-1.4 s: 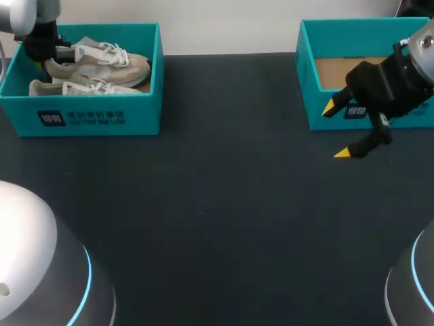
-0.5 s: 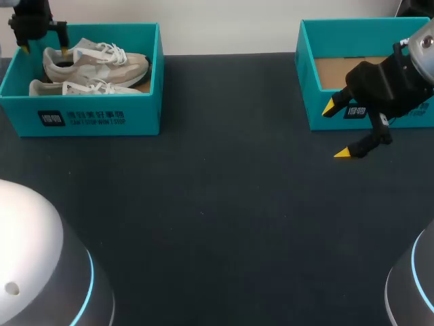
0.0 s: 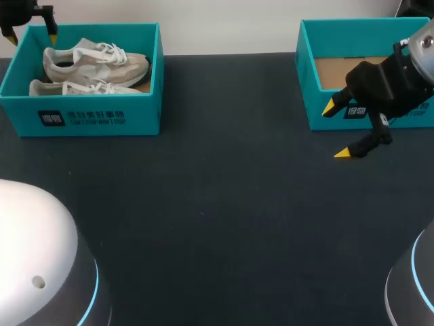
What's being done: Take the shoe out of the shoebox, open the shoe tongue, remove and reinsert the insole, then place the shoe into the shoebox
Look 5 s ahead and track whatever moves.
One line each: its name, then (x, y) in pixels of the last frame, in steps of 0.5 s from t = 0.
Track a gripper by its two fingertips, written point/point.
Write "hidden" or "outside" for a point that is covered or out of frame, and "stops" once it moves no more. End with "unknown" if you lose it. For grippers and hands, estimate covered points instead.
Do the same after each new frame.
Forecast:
white sneaker with black logo: (85, 99) (85, 99) (85, 99) (85, 99) (86, 99) (87, 98) (83, 85) (71, 54) (62, 33) (58, 31) (60, 37)
robot's left gripper: (52, 46)/(18, 47) (47, 55)/(13, 54) (45, 79)/(13, 76) (48, 94)/(23, 91) (50, 105)/(28, 103) (39, 108)/(32, 107) (34, 94)/(29, 93) (16, 56)/(11, 55) (1, 32)/outside outside outside

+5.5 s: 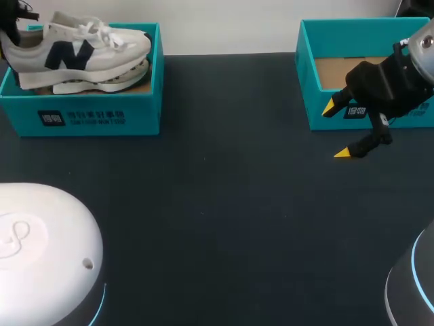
white sneaker with black logo: (72, 54) (107, 74) (149, 104) (189, 137) (211, 169) (212, 192) (213, 204) (215, 211) stops
robot's left gripper: (10, 60)/(4, 59) (40, 81)/(34, 80) (80, 110)/(73, 110) (112, 141)/(106, 140) (136, 169)/(130, 168) (140, 190)/(134, 190) (148, 207)/(143, 207) (162, 212)/(144, 211) (173, 198)/(134, 203) (143, 187)/(104, 202) (131, 183)/(91, 202)

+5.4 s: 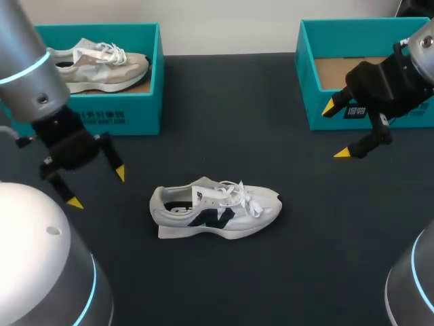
robot's left gripper: (120, 184)/(84, 208) (101, 182)/(76, 214) (86, 184)/(72, 217) (81, 189)/(70, 221) (76, 195)/(68, 227) (77, 195)/(70, 228) (101, 201)/(98, 233) (129, 199)/(128, 231) (148, 198)/(148, 229) (158, 199)/(158, 229) (159, 199)/(159, 229)

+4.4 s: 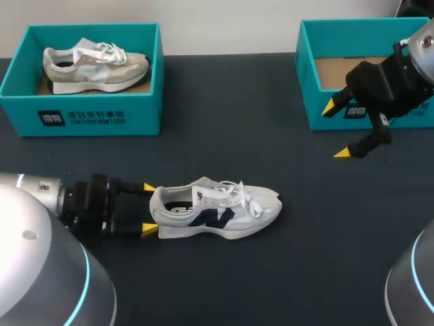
robot's left gripper: (158, 198)/(158, 228) (159, 199)/(159, 229) (160, 202)/(159, 232) (167, 205)/(168, 234) (174, 205)/(175, 234) stops
robot's right gripper: (337, 159)/(326, 122) (337, 159)/(326, 122) (337, 159)/(326, 122) (337, 159)/(326, 122) (337, 159)/(326, 122) (337, 159)/(326, 122) (333, 149)/(328, 112) (291, 151)/(301, 118) (249, 158)/(278, 135) (229, 158)/(266, 139) (226, 160)/(269, 152)

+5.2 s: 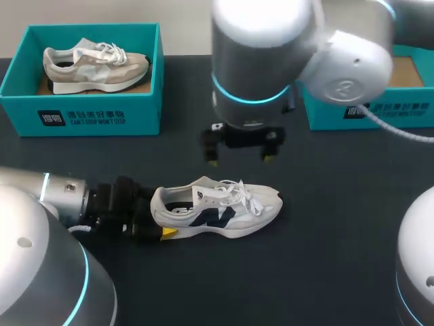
robot's right gripper: (217, 166)/(260, 162) (193, 177)/(235, 173) (182, 191)/(222, 186) (174, 202)/(213, 195) (179, 202)/(215, 193) (190, 204)/(224, 192) (205, 206)/(236, 191) (212, 199)/(231, 190) (227, 195)/(228, 195) (249, 194)/(250, 194) (261, 199)/(269, 197)

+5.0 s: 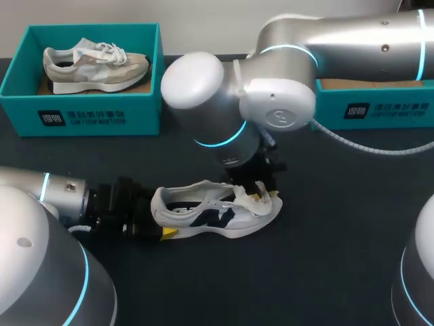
robot's right gripper: (261, 199)/(269, 197) (261, 200)/(285, 195) (243, 176)/(279, 162) (202, 156)/(234, 130) (180, 150)/(186, 140) (187, 148)/(187, 148) (190, 179)/(190, 179) (185, 201)/(185, 201) (194, 206)/(194, 206) (198, 214)/(199, 198) (197, 215)/(198, 206)

